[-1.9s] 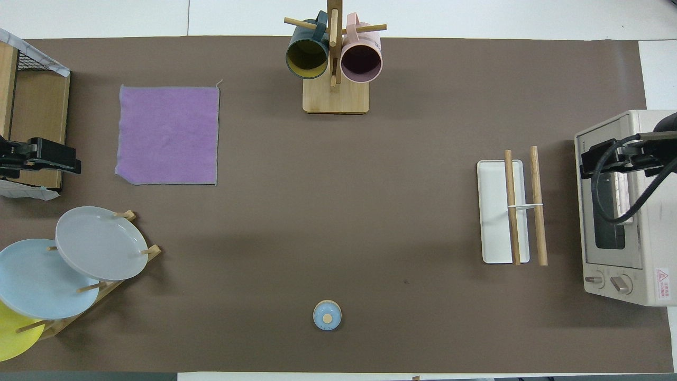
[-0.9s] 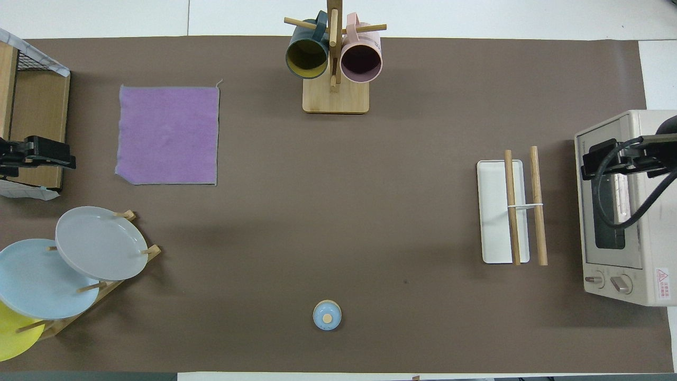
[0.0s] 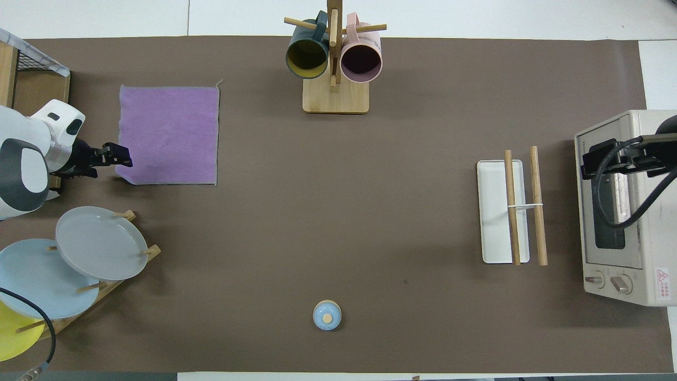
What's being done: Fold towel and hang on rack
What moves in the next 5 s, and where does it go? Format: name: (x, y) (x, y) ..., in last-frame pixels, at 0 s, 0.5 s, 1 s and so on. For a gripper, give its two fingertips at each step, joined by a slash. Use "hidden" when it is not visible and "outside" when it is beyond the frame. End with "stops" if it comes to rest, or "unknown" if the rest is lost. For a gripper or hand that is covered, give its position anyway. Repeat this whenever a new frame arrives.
purple and grey towel: (168, 135) (168, 135) (168, 135) (168, 135) (172, 135) (193, 137) (197, 140) stops
robot's left gripper: (126, 161)/(92, 172) (130, 166)/(106, 174) (122, 171)/(116, 173) (120, 172)/(120, 172) (126, 158)/(125, 158) (201, 170)/(201, 169) (215, 186)/(197, 179) (193, 169)/(153, 162) (173, 154)/(139, 154) (188, 162)/(157, 164) (193, 164)/(169, 165)

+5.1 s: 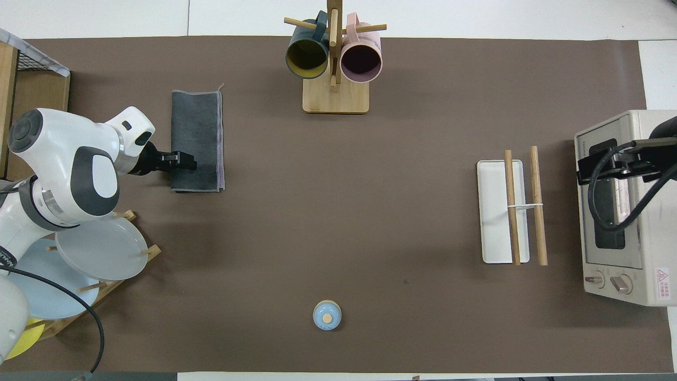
purple and grey towel: (198, 141) (198, 141) (197, 141) (192, 139) (215, 151) (242, 156) (302, 169) (324, 184) (331, 189) stops
robot's left gripper: (193, 164)/(169, 166) (187, 166)/(176, 167) (183, 166)/(181, 167) (173, 140)/(171, 142) (199, 131)/(198, 134) (232, 133)/(232, 137) (297, 153)/(297, 157) (318, 175)/(319, 178) (325, 178)/(327, 181) stops
robot's right gripper: (646, 174)/(584, 177) (646, 175)/(584, 178) (645, 175)/(584, 178) (645, 175)/(584, 178) (641, 175)/(580, 179) (588, 183)/(534, 195) (474, 200)/(433, 176) (422, 190)/(413, 133) (369, 208)/(364, 150) (370, 211)/(365, 155) (366, 219)/(359, 164)

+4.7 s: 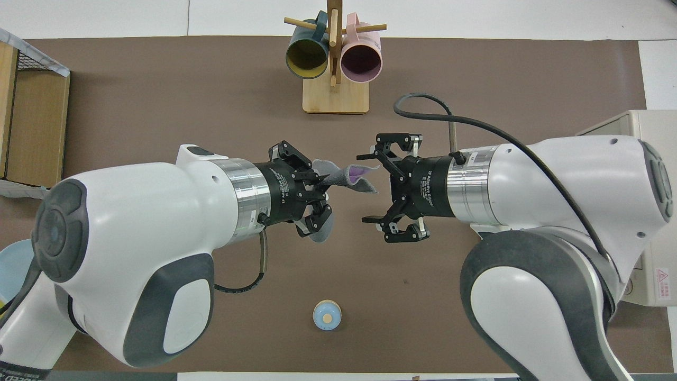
purple and grey towel: (332, 192) (332, 192) (329, 196) (327, 200) (340, 200) (363, 205) (388, 214) (395, 217) (441, 217) (480, 207) (510, 183)
robot's left gripper: (326, 178)/(327, 181) (326, 178)/(327, 181) (326, 179)/(327, 182) (326, 180)/(327, 183) (320, 174)/(329, 196) (310, 161)/(330, 213) (309, 161)/(330, 213) (249, 135)/(262, 188) (165, 125)/(158, 176) (110, 137)/(79, 173) (83, 160)/(32, 176)
robot's right gripper: (369, 216)/(363, 161) (362, 219)/(354, 167) (349, 207)/(345, 191) (348, 202)/(347, 201) (348, 203)/(348, 202) (364, 214)/(364, 213) (406, 206)/(406, 205) (435, 208)/(434, 207) (476, 206)/(475, 205) (524, 185)/(523, 185) (579, 155)/(578, 155)

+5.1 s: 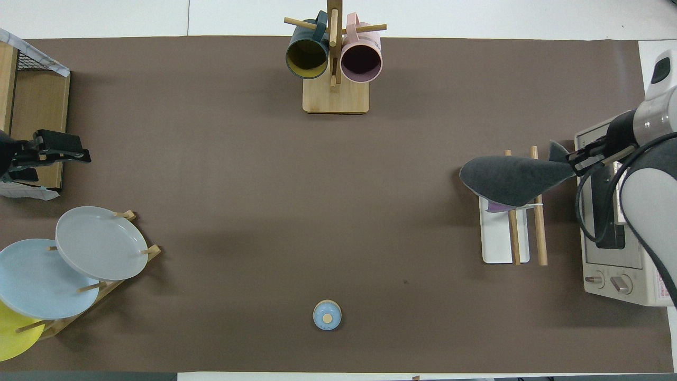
robot's left gripper: (82, 166)/(31, 179) (71, 190)/(15, 196) (36, 176)/outside (38, 175)/outside (54, 175)/outside (53, 175)/outside (51, 175)/outside (43, 176)/outside (21, 180)/outside (13, 183)/outside (62, 180)/(4, 182)
robot's right gripper: (584, 152)/(584, 153) (597, 156)/(596, 157) (602, 173)/(601, 173) (585, 175)/(584, 176) (595, 165)/(574, 185) (616, 161)/(582, 191) (637, 142)/(601, 177) (676, 144)/(629, 178) (668, 183)/(609, 192) stops

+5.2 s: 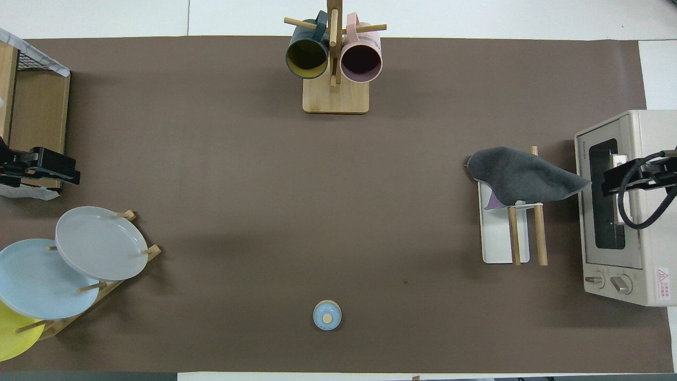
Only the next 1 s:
robot's left gripper: (72, 177)/(16, 180) (61, 177)/(2, 179) (58, 176)/outside

